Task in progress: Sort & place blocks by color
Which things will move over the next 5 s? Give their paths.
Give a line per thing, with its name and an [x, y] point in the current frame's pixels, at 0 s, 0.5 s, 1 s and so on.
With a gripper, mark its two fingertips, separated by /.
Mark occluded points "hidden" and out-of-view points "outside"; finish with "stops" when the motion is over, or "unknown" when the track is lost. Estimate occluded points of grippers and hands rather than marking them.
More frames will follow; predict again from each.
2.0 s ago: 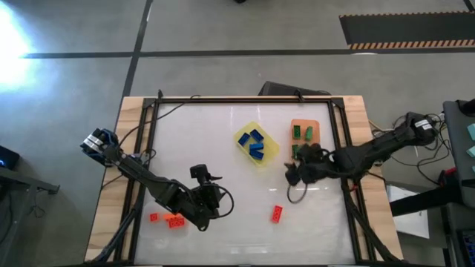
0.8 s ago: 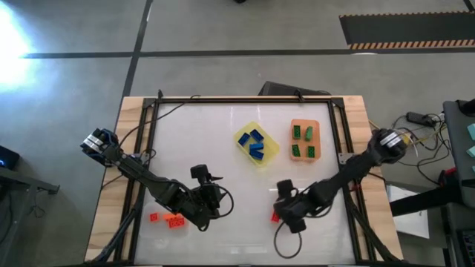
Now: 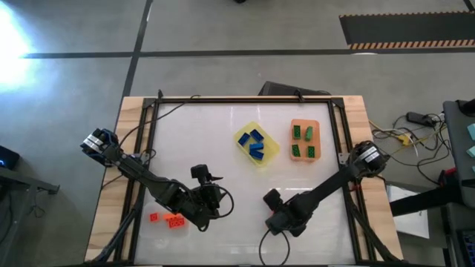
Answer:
red-orange long block: hidden [273, 208] [264, 202] [255, 196] [255, 198] [255, 199] [226, 207] [190, 217] [161, 226] [158, 227] [157, 227]
robot's left gripper: [223, 179]/[227, 192] [234, 185]/[237, 199] [241, 189]/[242, 204] [257, 187]/[259, 201] [259, 191]/[261, 204] [259, 194]/[260, 202] [229, 197]/[230, 204] [183, 215]/[184, 222] [170, 221]/[171, 227] [168, 217]/[170, 231] [190, 218]/[189, 227]
robot's right gripper: [280, 218]/[273, 209] [277, 209]/[274, 203] [258, 193]/[259, 186] [253, 198]/[254, 191] [253, 200]/[253, 193] [253, 201]/[254, 189] [265, 195]/[266, 175] [267, 189]/[268, 169] [266, 185]/[268, 166] [267, 186]/[269, 167] [271, 193]/[272, 175]

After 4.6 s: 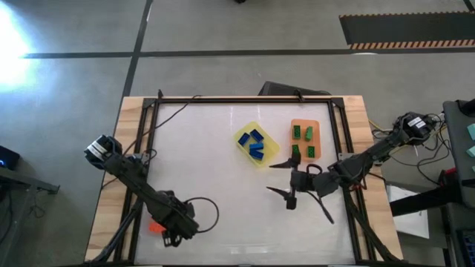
robot's left gripper: [168, 218]/[170, 231] [202, 217]/[200, 224] [220, 186]/[220, 186] [208, 161]/[208, 161] [198, 159]/[198, 159] [196, 159]/[196, 159] [200, 162]/[200, 162] [203, 167]/[203, 167] [203, 170]/[203, 171] stops
robot's right gripper: [267, 186]/[269, 167] [273, 197]/[272, 179] [284, 191]/[283, 173] [300, 167]/[301, 149] [305, 163]/[307, 146] [302, 162]/[304, 145] stops

